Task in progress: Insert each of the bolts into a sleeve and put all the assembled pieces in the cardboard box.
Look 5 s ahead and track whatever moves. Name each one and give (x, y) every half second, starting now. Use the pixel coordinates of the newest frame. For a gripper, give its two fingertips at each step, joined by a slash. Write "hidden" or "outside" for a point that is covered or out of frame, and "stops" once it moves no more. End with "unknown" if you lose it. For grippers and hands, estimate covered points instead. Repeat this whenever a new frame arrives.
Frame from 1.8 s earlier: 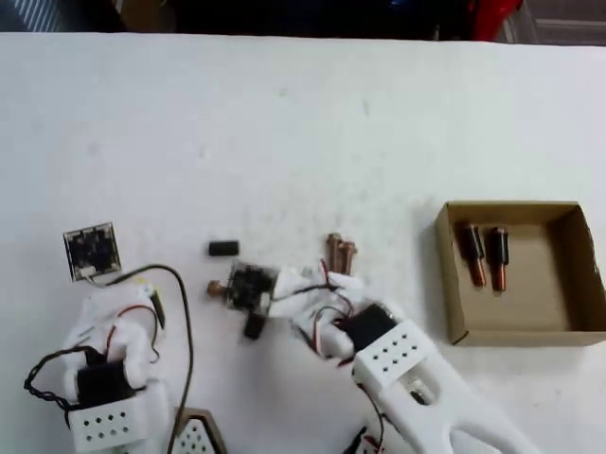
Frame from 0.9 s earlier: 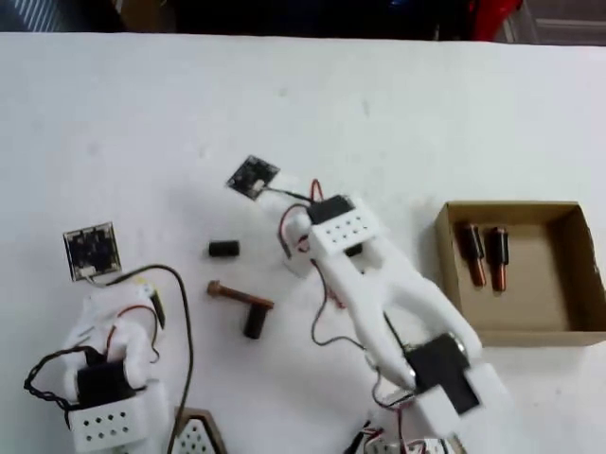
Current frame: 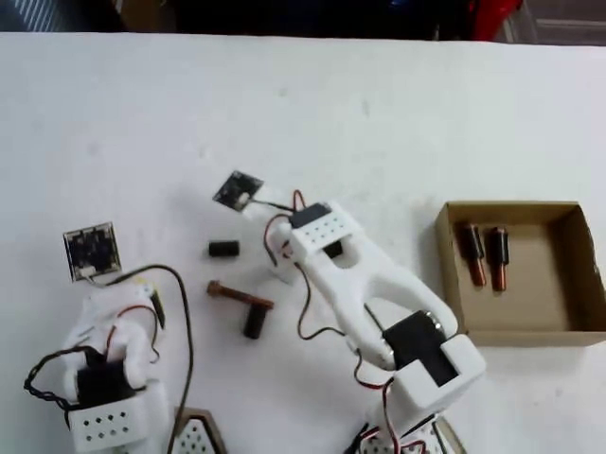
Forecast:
left gripper: (132, 280)/(138, 278) (132, 280)/(138, 278) (132, 280)/(138, 278) (136, 279)/(143, 278) (143, 278)/(150, 277) (150, 277)/(157, 276) (167, 272)/(174, 272) (189, 266)/(197, 266) (214, 288)/(224, 287) (221, 292)/(258, 272) (228, 297)/(292, 258)
right gripper: (289, 272)/(311, 248) (291, 266)/(303, 253) (291, 255)/(304, 242) (300, 251)/(314, 239) (314, 251)/(328, 241) (328, 251)/(343, 242) (338, 249)/(353, 242) (345, 246)/(360, 239) stops

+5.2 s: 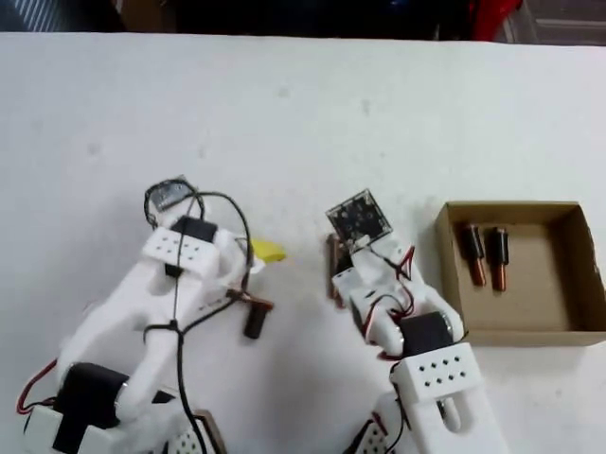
copper bolt: (239, 295) (239, 295) (241, 293) (238, 291) (233, 289) (229, 287) (227, 287) (217, 295) (206, 300) (198, 307) (187, 302)
left gripper: (223, 298)/(286, 255) (224, 299)/(287, 253) (226, 297)/(288, 249) (220, 292)/(280, 245) (213, 288)/(259, 250) (208, 285)/(241, 258) (205, 283)/(229, 264) (199, 283)/(215, 273) (196, 283)/(209, 280) (195, 287)/(208, 288) (186, 278)/(198, 281)
right gripper: (346, 246)/(361, 239) (346, 246)/(361, 239) (346, 246)/(361, 239) (346, 246)/(361, 239) (346, 246)/(361, 239) (346, 246)/(361, 239) (346, 246)/(361, 239) (346, 246)/(361, 239) (338, 248)/(353, 240) (309, 252)/(324, 242) (283, 245)/(299, 234)

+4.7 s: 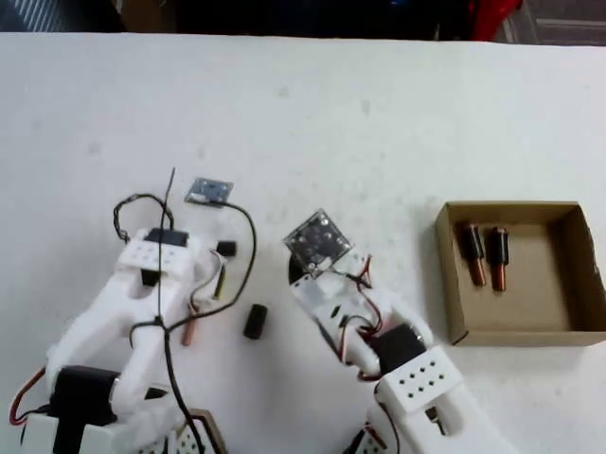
copper bolt: (194, 312) (182, 296) (175, 286) hidden (212, 188) (246, 165) (268, 175) (271, 184) (276, 189) (274, 190) (279, 199)
left gripper: (194, 289)/(206, 292) (181, 271)/(193, 274) (174, 247)/(186, 250) (176, 215)/(190, 217) (205, 187)/(218, 189) (239, 166)/(254, 171) (259, 174)/(276, 183) (263, 183)/(280, 191) (268, 189)/(285, 196) (265, 189)/(282, 196) (271, 197)/(293, 206)
right gripper: (294, 253)/(308, 242) (276, 240)/(293, 228) (268, 232)/(287, 220) (274, 234)/(296, 221) (276, 237)/(297, 224) (270, 239)/(293, 225) (271, 236)/(292, 220) (270, 236)/(291, 222) (271, 235)/(292, 221) (271, 231)/(292, 218) (269, 227)/(292, 214)

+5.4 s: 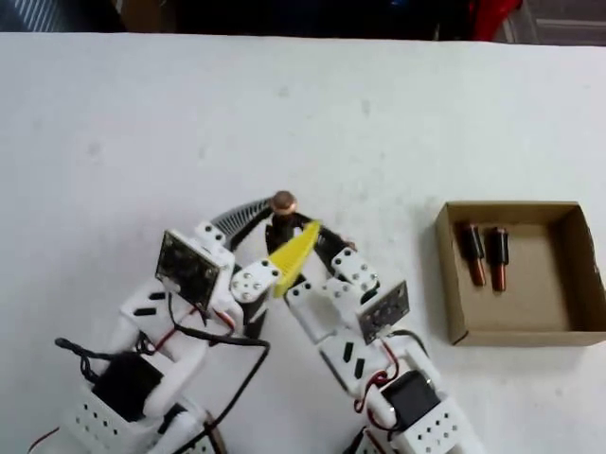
copper bolt: (283, 206) (278, 220) (318, 209) (377, 207) (439, 194) (454, 166) hidden hidden hidden hidden hidden
black sleeve: (283, 230) (281, 233) (319, 224) (376, 220) (439, 199) (454, 167) hidden hidden hidden hidden hidden
left gripper: (274, 201)/(319, 222) (252, 184)/(300, 206) (205, 195)/(227, 204) (169, 209)/(176, 210) (156, 225)/(161, 226) (153, 236)/(159, 237) (159, 243)/(165, 245) (165, 251)/(171, 252) (166, 253)/(172, 253) stops
right gripper: (268, 227)/(294, 214) (269, 229)/(293, 215) (306, 217)/(330, 208) (363, 207)/(390, 201) (424, 186)/(454, 182) (449, 166)/(476, 164) (475, 183)/(499, 184) (501, 200)/(522, 204) (497, 235)/(517, 239) (488, 253)/(512, 255) (480, 242)/(509, 242)

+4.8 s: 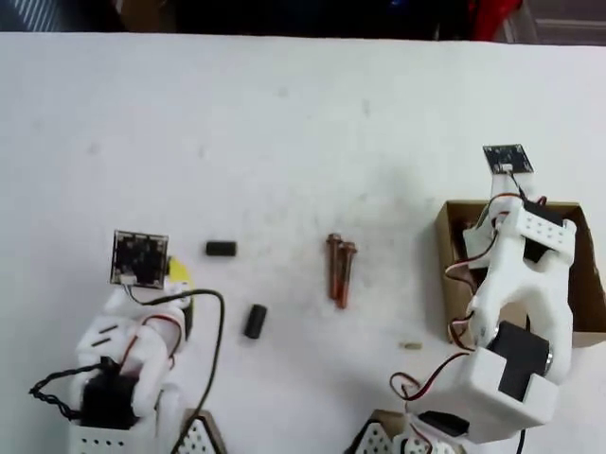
black sleeve: (255, 322) (255, 322) (255, 322) (255, 322) (255, 322) (255, 322) (256, 322) (268, 304) (277, 290) hidden hidden
left gripper: (168, 255)/(173, 256) (168, 255)/(173, 256) (168, 262)/(173, 263) (147, 270)/(153, 270) (124, 280)/(131, 279) (116, 278)/(122, 277) stops
right gripper: (487, 255)/(515, 257) (471, 221)/(500, 219) (395, 203)/(427, 194) (306, 273)/(336, 258) (272, 305)/(302, 291) (250, 313)/(282, 308) (247, 319)/(267, 319) (259, 300)/(279, 300) (268, 286)/(287, 286) (266, 294)/(285, 292) (263, 302)/(284, 298)

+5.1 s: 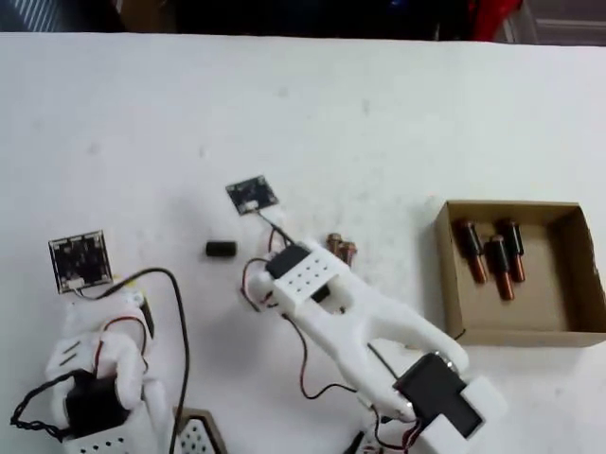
right gripper: (262, 304)/(283, 299) (267, 294)/(287, 288) (270, 284)/(289, 278) (267, 276)/(285, 269) (265, 271)/(284, 262) (261, 264)/(282, 253) (254, 253)/(277, 240) (252, 248)/(276, 233) (259, 252)/(283, 235) (264, 252)/(283, 233) (267, 249)/(280, 234)

